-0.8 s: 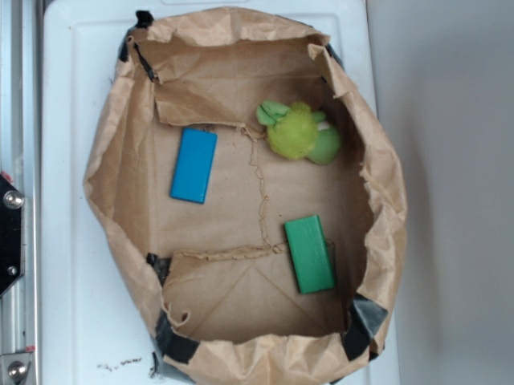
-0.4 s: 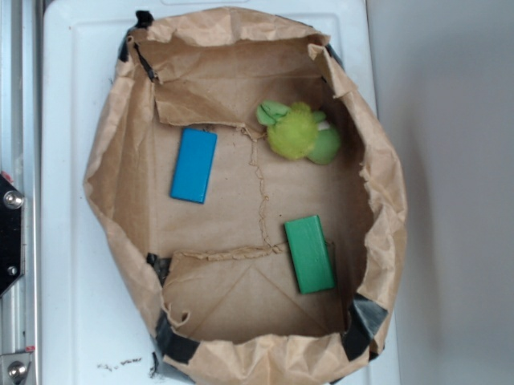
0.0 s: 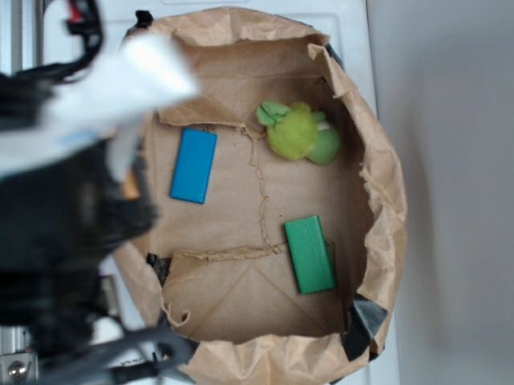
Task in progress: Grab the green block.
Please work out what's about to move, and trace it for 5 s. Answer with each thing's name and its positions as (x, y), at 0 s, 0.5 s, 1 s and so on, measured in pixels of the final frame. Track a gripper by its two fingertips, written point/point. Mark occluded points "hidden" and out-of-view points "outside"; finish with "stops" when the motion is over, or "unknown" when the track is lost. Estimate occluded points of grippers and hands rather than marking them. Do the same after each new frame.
robot's right gripper: (102, 197)/(109, 316) (247, 188)/(255, 290) (274, 181)/(274, 264) (247, 203)/(246, 276) (248, 205)/(245, 279) (282, 203)/(269, 274) (333, 197)/(305, 259) (359, 173)/(323, 233) (345, 181)/(302, 234) (325, 202)/(275, 248) (318, 215)/(264, 259)

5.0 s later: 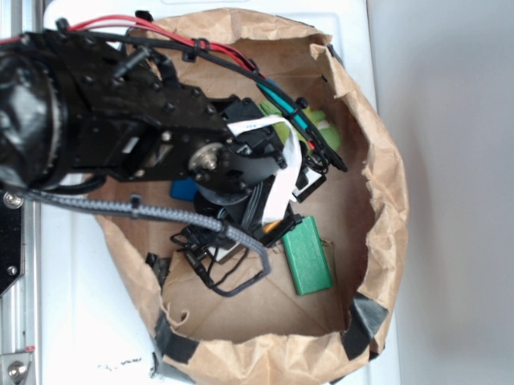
green block: (307, 256) (308, 257) (309, 257) hidden hidden hidden (296, 263) (294, 254) (288, 211) (277, 184) (270, 182)
robot's right gripper: (318, 215)/(264, 259) (326, 233)/(270, 277) (334, 258)/(273, 295) (360, 259)/(296, 289) (352, 263)/(288, 289) (337, 268)/(276, 291) (324, 274)/(275, 290) (330, 257)/(285, 276) (324, 210)/(285, 241) (312, 170)/(280, 214) (288, 168)/(275, 223)

